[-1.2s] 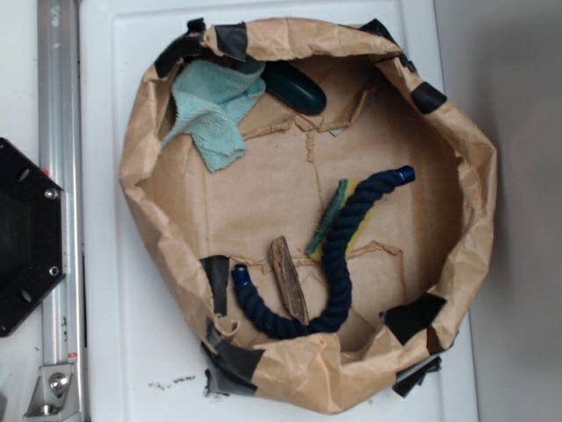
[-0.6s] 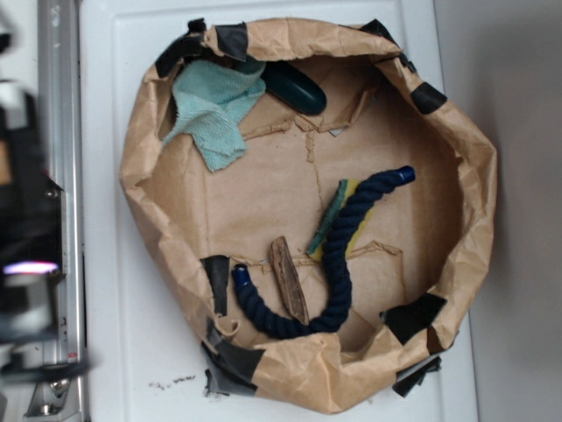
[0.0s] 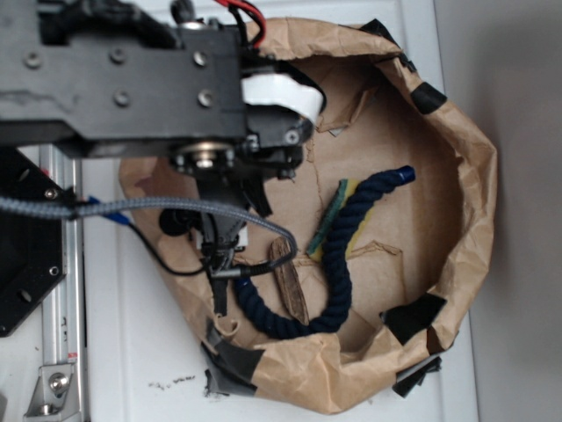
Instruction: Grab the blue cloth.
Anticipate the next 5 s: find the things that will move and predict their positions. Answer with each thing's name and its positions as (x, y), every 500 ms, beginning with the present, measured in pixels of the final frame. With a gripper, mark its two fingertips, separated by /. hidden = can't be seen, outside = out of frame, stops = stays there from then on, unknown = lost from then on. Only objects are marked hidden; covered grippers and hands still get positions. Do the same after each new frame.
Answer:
light blue cloth: hidden (213, 110) (213, 110) (213, 110) (217, 108) (221, 105) (223, 104) (222, 104) (220, 105) hidden (223, 107)
brown paper bag: (309, 213) (311, 211) (310, 212) (310, 213) (314, 211) (320, 209) (323, 208) (322, 208) (323, 209) (324, 211) (319, 208)
piece of wood: (289, 280) (289, 280) (289, 280) (289, 280) (292, 277) (296, 274) (300, 271) (302, 271) stops
black robot gripper: (221, 274)/(230, 149) (233, 242)/(246, 122) (212, 232)/(229, 116) (190, 222)/(212, 111) (198, 196)/(221, 88) (214, 166)/(237, 60) (223, 149)/(246, 45) (222, 152)/(244, 46) (226, 156)/(245, 51) (246, 166)/(257, 61) (246, 189)/(260, 81)

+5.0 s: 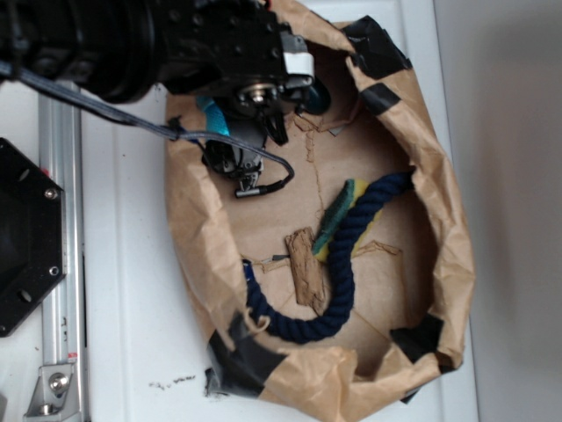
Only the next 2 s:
black robot gripper: (246, 189)/(260, 81) (249, 192)/(266, 84) (251, 195)/(272, 88) (236, 195)/(254, 86) (220, 194)/(235, 84)

